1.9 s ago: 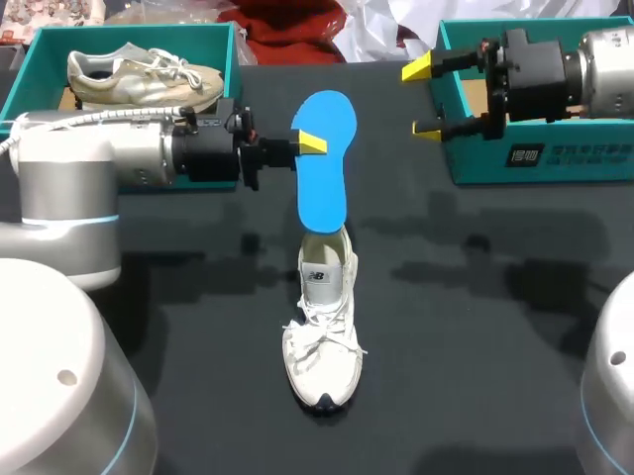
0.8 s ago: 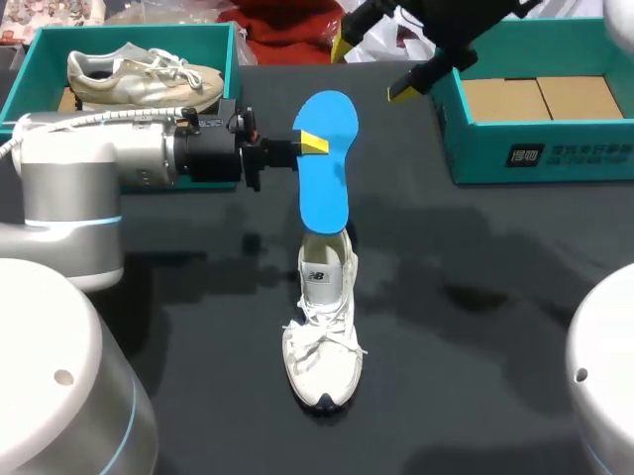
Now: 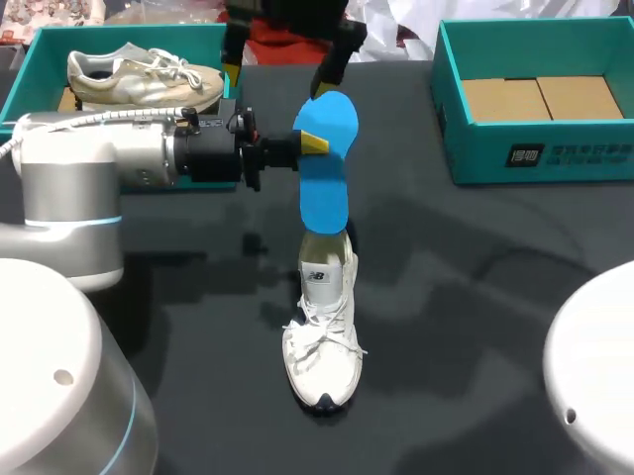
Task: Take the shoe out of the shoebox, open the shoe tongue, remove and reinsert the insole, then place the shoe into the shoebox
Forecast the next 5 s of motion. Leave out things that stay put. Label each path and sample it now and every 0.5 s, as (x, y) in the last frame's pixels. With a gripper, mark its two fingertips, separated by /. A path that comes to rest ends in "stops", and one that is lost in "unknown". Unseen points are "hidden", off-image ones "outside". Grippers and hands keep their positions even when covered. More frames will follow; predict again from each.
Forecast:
blue and black insole: (325, 160) (325, 160) (325, 160) (325, 160) (325, 160) (325, 160) (325, 160) (325, 160) (320, 150) (316, 139) (309, 128)
robot's left gripper: (327, 151)/(327, 148) (327, 151)/(327, 148) (327, 151)/(328, 148) (327, 151)/(327, 148) (327, 151)/(327, 148) (327, 151)/(327, 148) (327, 151)/(327, 148) (327, 151)/(327, 148) (324, 146)/(325, 144) (316, 145)/(317, 144) (314, 143)/(315, 144)
robot's right gripper: (234, 83)/(305, 96) (235, 95)/(308, 96) (276, 100)/(348, 104) (328, 102)/(397, 123) (368, 120)/(425, 151) (380, 130)/(420, 170) (384, 140)/(404, 184) (387, 145)/(392, 190) stops

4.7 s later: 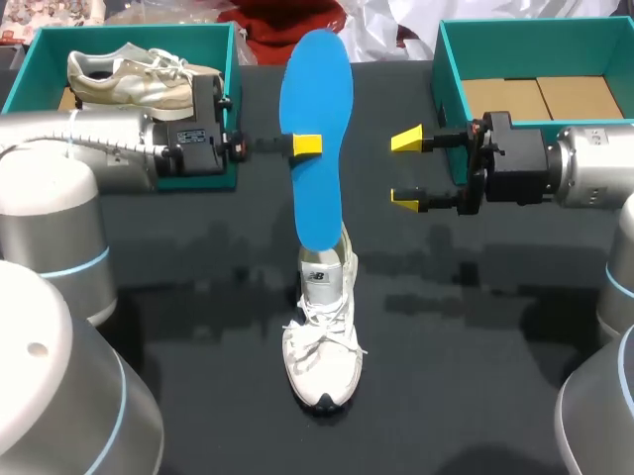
blue and black insole: (316, 135) (304, 124) (300, 138) (291, 161) (294, 172) (303, 178) (305, 183) (308, 184) (314, 178) (321, 173) (329, 169)
robot's left gripper: (320, 144)/(321, 144) (306, 145)/(307, 147) (307, 158)/(308, 161) (299, 173)/(299, 178) (299, 159)/(299, 164) (301, 165)/(301, 169) (302, 171)/(302, 174) (301, 172)/(301, 175) (313, 166)/(312, 169) (319, 162)/(318, 165) (328, 155)/(328, 158)
robot's right gripper: (391, 147)/(390, 193) (391, 147)/(390, 193) (390, 147)/(390, 193) (391, 147)/(390, 193) (390, 147)/(390, 192) (390, 147)/(390, 192) (390, 147)/(390, 193) (390, 147)/(390, 193) (373, 159)/(373, 202) (364, 157)/(365, 198) (341, 157)/(343, 187)

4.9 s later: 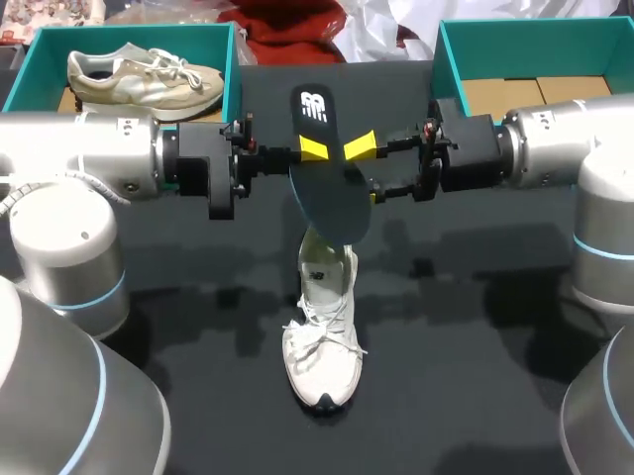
blue and black insole: (328, 170) (335, 166) (342, 163) (346, 164) (352, 163) (355, 156) (364, 147) (358, 148) (368, 149) (371, 158) (360, 175)
robot's left gripper: (326, 157)/(326, 160) (334, 149)/(333, 151) (340, 150)/(340, 153) (344, 148)/(342, 158) (301, 128)/(289, 179) (297, 125)/(278, 178) (285, 144)/(261, 202) (266, 144)/(239, 202) (270, 182)/(252, 231) (277, 196)/(265, 240) (271, 220)/(258, 263)
robot's right gripper: (344, 155)/(345, 189) (337, 165)/(338, 183) (335, 172)/(336, 180) (339, 173)/(339, 176) (344, 172)/(344, 175) (346, 172)/(346, 174) (356, 160)/(356, 162) (352, 160)/(352, 162) (360, 166)/(360, 168) (363, 173)/(363, 175) (350, 190)/(351, 191)

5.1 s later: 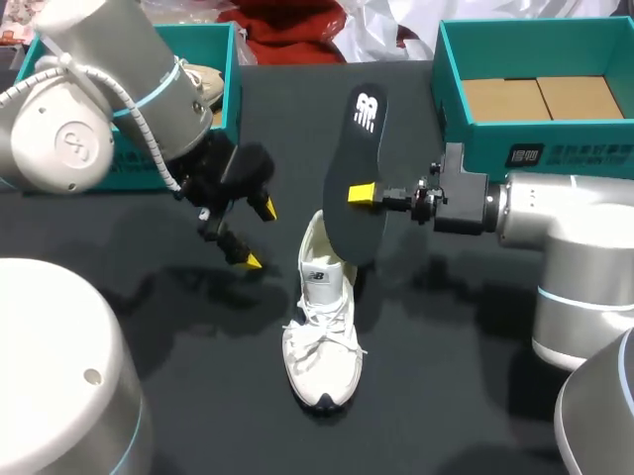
blue and black insole: (358, 178) (356, 179) (343, 169) (338, 169) (328, 162) (325, 160) (328, 170) (332, 176) (334, 181) (334, 190) (333, 203)
robot's left gripper: (269, 224)/(256, 267) (270, 227)/(259, 270) (279, 235)/(269, 277) (284, 234)/(274, 276) (287, 238)/(278, 280) stops
robot's right gripper: (348, 196)/(349, 197) (348, 196)/(348, 198) (335, 189)/(336, 190) (330, 188)/(330, 189) (319, 185)/(319, 185) (316, 184)/(316, 184) (316, 192)/(316, 192) (322, 199)/(322, 199) (322, 206)/(322, 206) (326, 216)/(326, 216) (326, 228)/(326, 228)

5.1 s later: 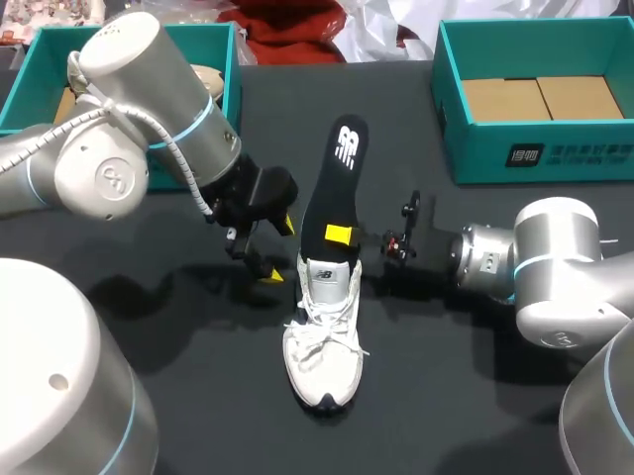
blue and black insole: (333, 206) (330, 220) (328, 231) (325, 232) (320, 227) (319, 224) stops
robot's right gripper: (326, 232)/(326, 232) (323, 247)/(323, 247) (319, 262)/(319, 262) (319, 262)/(319, 262) (314, 257)/(314, 256) (314, 251)/(315, 250) (317, 249)/(318, 248) (322, 241)/(324, 240) (319, 235)/(322, 235) (313, 225)/(315, 224) (312, 222)/(312, 222)

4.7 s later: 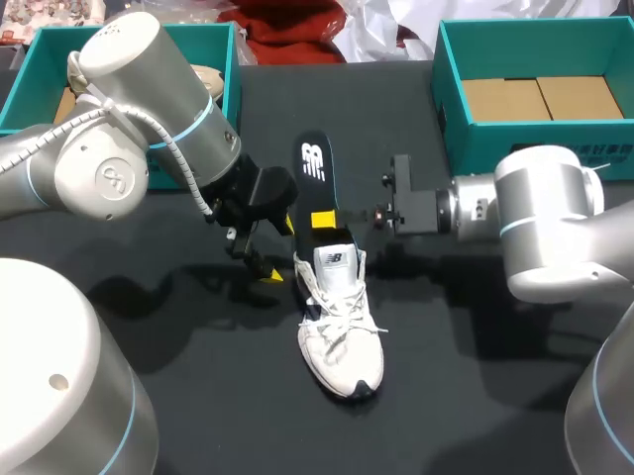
blue and black insole: (321, 219) (323, 224) (324, 233) (325, 241) (326, 239) (326, 239) (330, 254) (330, 265) (330, 264) (332, 272) (335, 284)
robot's right gripper: (311, 222)/(313, 222) (313, 227)/(314, 227) (319, 247)/(319, 248) (310, 245)/(312, 245) (306, 233)/(307, 231) (308, 226)/(308, 224) (312, 239)/(312, 239) (313, 254)/(313, 253) (305, 236)/(305, 231) (308, 230)/(308, 229) (316, 253)/(316, 252)

